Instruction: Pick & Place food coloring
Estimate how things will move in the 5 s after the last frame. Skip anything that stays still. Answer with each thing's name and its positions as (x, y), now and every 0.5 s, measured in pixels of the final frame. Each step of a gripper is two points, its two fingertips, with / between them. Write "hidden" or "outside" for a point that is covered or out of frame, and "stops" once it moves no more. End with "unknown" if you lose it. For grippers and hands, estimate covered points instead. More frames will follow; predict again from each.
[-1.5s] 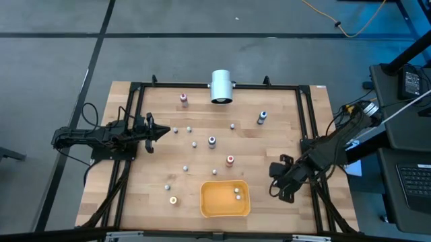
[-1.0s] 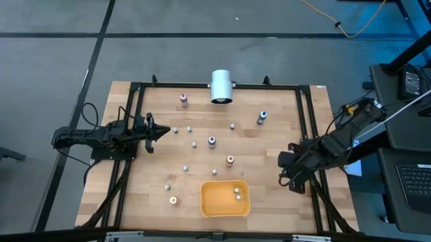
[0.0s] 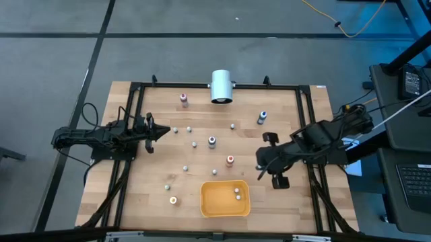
small white ball: (257, 167) hidden hidden hidden hidden hidden hidden hidden hidden hidden (240, 208)
robot's right gripper: (260, 170)/(259, 166) (245, 183)/(244, 179) (240, 200)/(240, 196) (239, 207)/(239, 203) (236, 211)/(236, 207) (239, 208)/(239, 204) (239, 207)/(239, 203) (239, 208)/(240, 203) (238, 211)/(239, 205) (238, 192)/(239, 186) (232, 168)/(233, 162)

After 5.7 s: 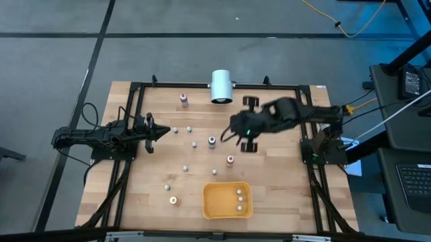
robot's right gripper: (238, 128)/(238, 121) (244, 107)/(244, 101) (240, 117)/(239, 112) (236, 122)/(235, 117) (236, 127)/(235, 122) (233, 128)/(233, 119) (233, 129)/(232, 121) stops

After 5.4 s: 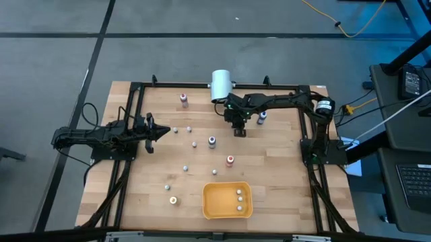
robot's right gripper: (233, 127)/(233, 124) (237, 128)/(237, 126) (244, 137)/(244, 134) (246, 156)/(246, 152) (243, 169)/(242, 165) (233, 185)/(233, 181) (232, 194)/(232, 190) stops

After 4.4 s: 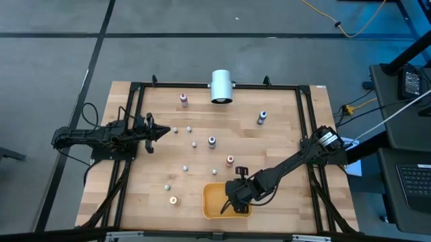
robot's right gripper: (233, 193)/(233, 189) (232, 193)/(232, 189) (234, 194)/(234, 191) (234, 195)/(235, 189) (235, 194)/(235, 189) (234, 185)/(234, 180) (231, 182)/(230, 177) (227, 163)/(224, 159) (223, 155)/(220, 151) (221, 157)/(213, 150) (221, 164)/(212, 156)

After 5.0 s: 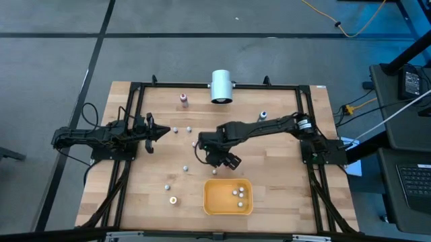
robot's right gripper: (221, 164)/(212, 156) (221, 174)/(214, 169) (217, 175)/(210, 171) (219, 176)/(213, 171) (218, 175)/(213, 171) (215, 172)/(212, 170) (206, 162)/(204, 160) (217, 161)/(215, 158) (222, 180)/(220, 176) (227, 195)/(226, 191) (229, 203)/(229, 199)

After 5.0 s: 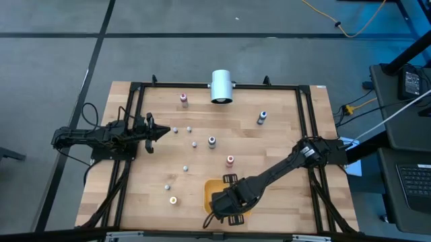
robot's left gripper: (170, 128)/(170, 129) (170, 128)/(170, 129) (170, 128)/(170, 129) (170, 128)/(170, 129) (170, 128)/(170, 129) (170, 128)/(170, 129) (170, 128)/(170, 129) (169, 124)/(169, 125) (158, 105)/(158, 105) (160, 103)/(161, 103) (167, 113)/(168, 115)
robot's right gripper: (229, 203)/(229, 199) (232, 203)/(232, 200) (233, 202)/(232, 198) (234, 202)/(234, 198) (234, 204)/(233, 198) (219, 171)/(219, 164) (225, 135)/(224, 128) (257, 130)/(255, 123) (253, 117)/(253, 111) (253, 112)/(254, 105) (253, 117)/(253, 111)

